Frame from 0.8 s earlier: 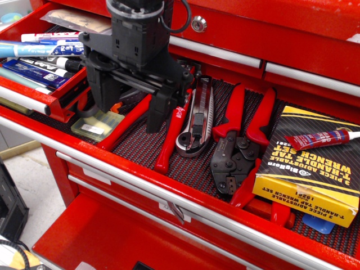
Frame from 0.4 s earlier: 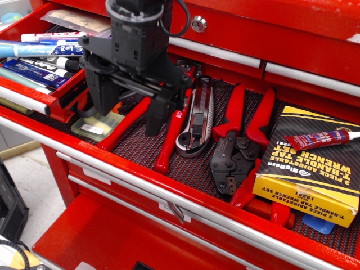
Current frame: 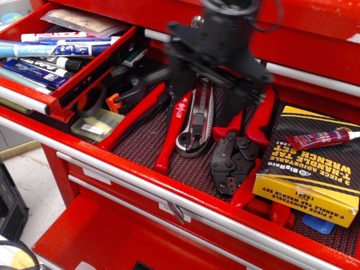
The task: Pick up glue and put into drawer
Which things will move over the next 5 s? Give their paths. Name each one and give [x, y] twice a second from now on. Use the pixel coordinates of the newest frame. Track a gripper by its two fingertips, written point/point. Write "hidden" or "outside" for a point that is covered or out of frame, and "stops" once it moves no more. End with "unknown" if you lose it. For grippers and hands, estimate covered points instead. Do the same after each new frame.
red glue tube with white cap: [321, 139] [321, 139] [321, 139] [324, 138] [325, 137] [323, 137] [321, 138] [275, 99] [175, 55] [71, 31] [20, 11]
black robot gripper: [177, 101]/[225, 120] [226, 101]/[266, 126] [275, 102]/[308, 132] [296, 106]/[328, 137] [314, 110]/[349, 141] [314, 123]/[338, 143] [314, 132]/[330, 145] [268, 97]/[280, 108] [172, 57]/[180, 66] [73, 33]/[80, 41] [23, 13]/[30, 20]

